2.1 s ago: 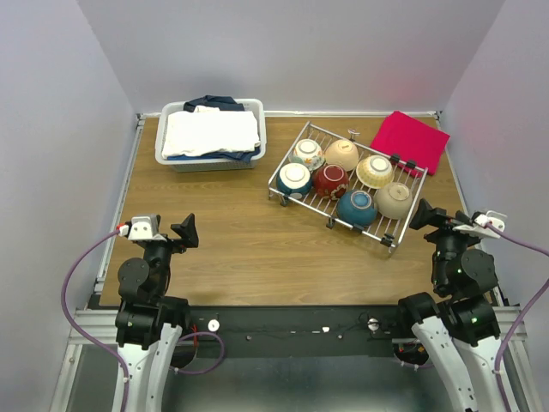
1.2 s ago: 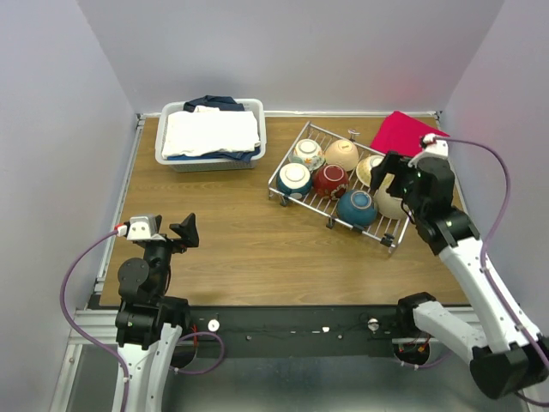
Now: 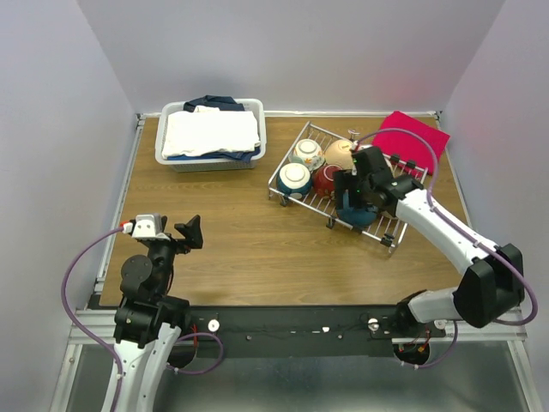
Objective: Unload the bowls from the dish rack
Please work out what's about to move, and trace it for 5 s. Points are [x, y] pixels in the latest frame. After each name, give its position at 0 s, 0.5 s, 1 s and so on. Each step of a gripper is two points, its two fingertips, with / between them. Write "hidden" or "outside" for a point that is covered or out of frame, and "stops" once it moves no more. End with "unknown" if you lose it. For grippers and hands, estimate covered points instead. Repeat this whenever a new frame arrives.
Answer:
red bowl with white inside: [330, 181] hidden hidden hidden [333, 179] [335, 178] [335, 178] [335, 175] [335, 168] [318, 165] [300, 166]
robot's left gripper: [166, 216]/[197, 215] [162, 217]/[193, 215] [161, 219]/[192, 215] [160, 219]/[191, 215] [160, 219]/[191, 215] [160, 220]/[191, 216] [159, 221]/[190, 216] [159, 221]/[190, 216] [159, 221]/[190, 216] [183, 205]/[211, 205] [215, 190]/[238, 189]
robot's right gripper: [337, 202]/[366, 199] [322, 197]/[344, 179] [320, 194]/[336, 171] [318, 196]/[332, 172] [318, 195]/[331, 172] [319, 193]/[334, 172] [320, 194]/[334, 176] [320, 189]/[334, 172] [317, 183]/[333, 167] [307, 172]/[329, 161] [292, 167]/[315, 160]

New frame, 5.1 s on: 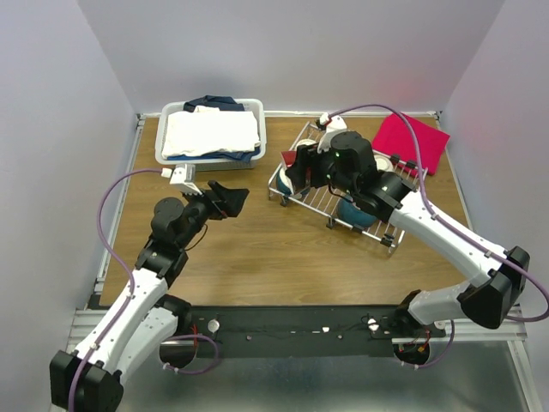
red bowl with white inside: [297, 167] [275, 189] [265, 192] [260, 197] [235, 200] [205, 207] [193, 213] stops
robot's left gripper: [224, 188]/[246, 187] [244, 186]/[260, 181] [254, 192]/[259, 189] [255, 196]/[255, 196] [225, 205]/[225, 205] [183, 215]/[183, 215] [177, 219]/[177, 219] [163, 215]/[186, 201] [162, 206]/[191, 197] [172, 215]/[201, 210] [174, 212]/[203, 209]
robot's right gripper: [287, 171]/[310, 164] [276, 185]/[293, 180] [271, 187]/[285, 185] [275, 187]/[289, 186] [287, 188]/[309, 184] [301, 193]/[328, 187] [304, 198]/[331, 192] [304, 197]/[331, 187] [311, 183]/[338, 166] [334, 175]/[357, 157] [332, 182]/[348, 160]

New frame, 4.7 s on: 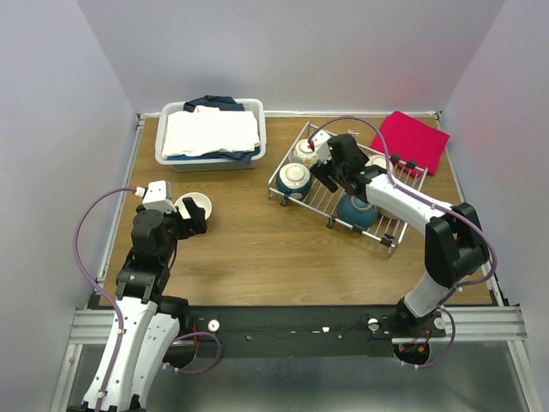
robot's right gripper: [332, 177]/[353, 157] [333, 181]/[348, 158] [333, 174]/[347, 152] [332, 168]/[347, 147] [332, 168]/[347, 148] [333, 168]/[343, 154] [334, 173]/[346, 156] [333, 172]/[347, 151] [330, 171]/[344, 150] [332, 169]/[347, 149] [334, 168]/[350, 148]

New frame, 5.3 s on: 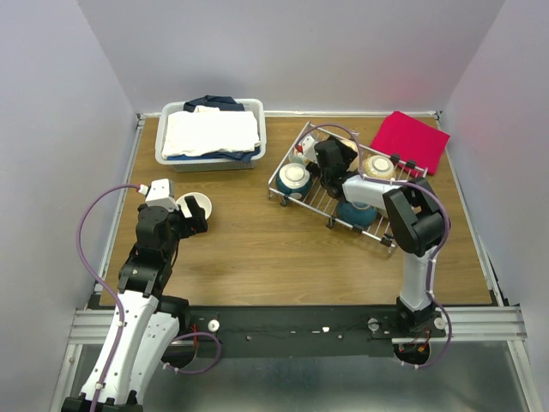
plain tan bowl: [343, 155] [343, 155] [344, 156] [344, 156] hidden [308, 162] [287, 173] [280, 179] [274, 183] [233, 192] [199, 200]
robot's left gripper: [173, 214]/[203, 209] [173, 214]/[203, 209] [173, 214]/[203, 209] [174, 214]/[203, 209] [193, 203]/[220, 200] [226, 188]/[249, 186] [254, 181]/[275, 180] [261, 180]/[273, 176] [269, 181]/[269, 181] [225, 197]/[225, 197] [177, 206]/[177, 206]
robot's right gripper: [335, 167]/[350, 149] [336, 165]/[348, 149] [336, 168]/[349, 153] [333, 167]/[349, 153] [321, 159]/[342, 150] [303, 168]/[321, 163] [290, 175]/[301, 173] [288, 177]/[296, 177] [291, 182]/[299, 181] [299, 183]/[317, 178] [304, 194]/[324, 187]

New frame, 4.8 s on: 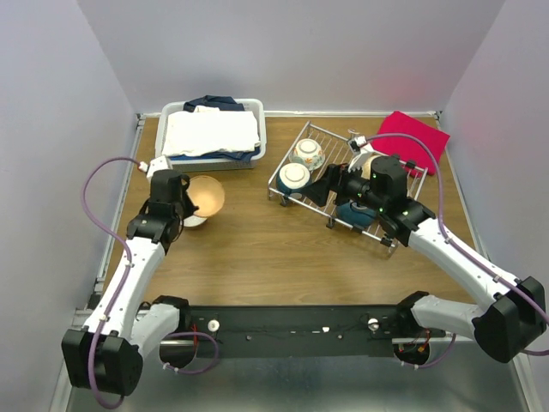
plain tan bowl: [204, 196] [193, 204] stops
yellow patterned bowl: [376, 172] [376, 172] [376, 172] [376, 172] hidden hidden [376, 172] [359, 169] [351, 164] hidden hidden
robot's left gripper: [189, 202]/[189, 202] [177, 210]/[177, 210] [174, 213]/[183, 207] [162, 213]/[185, 200] [172, 211]/[200, 204] [181, 210]/[210, 208] stops
robot's right gripper: [303, 189]/[322, 184] [306, 197]/[326, 190] [309, 196]/[330, 189] [314, 190]/[338, 184] [330, 176]/[359, 172] [356, 173]/[385, 173] [350, 164]/[378, 161] [331, 161]/[355, 158] [324, 148]/[347, 144] [337, 166]/[360, 152] [339, 177]/[356, 155]

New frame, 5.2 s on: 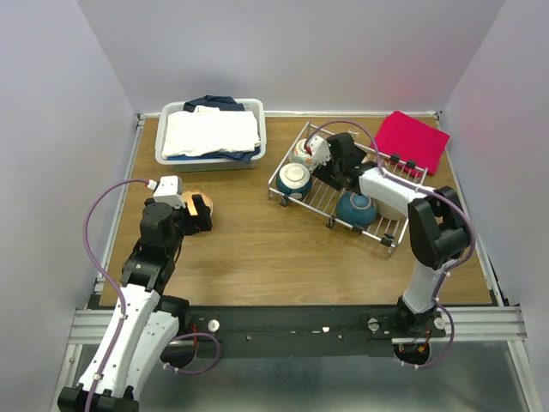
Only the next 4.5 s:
yellow patterned bowl: hidden [351, 160] [350, 160] [351, 162] [340, 158] [317, 158] [291, 176] [277, 181] [275, 187] [275, 190]
robot's left gripper: [178, 209]/[208, 207] [178, 209]/[208, 207] [178, 209]/[208, 207] [178, 209]/[208, 207] [179, 208]/[208, 207] [190, 203]/[218, 202] [218, 187]/[241, 186] [245, 184]/[263, 183] [257, 188]/[265, 185] [265, 188]/[265, 188]
robot's right gripper: [337, 177]/[353, 155] [338, 177]/[352, 155] [340, 173]/[354, 153] [339, 175]/[349, 158] [332, 168]/[347, 151] [309, 164]/[329, 154] [289, 178]/[301, 174] [286, 179]/[292, 179] [288, 184]/[291, 185] [289, 186]/[291, 188]

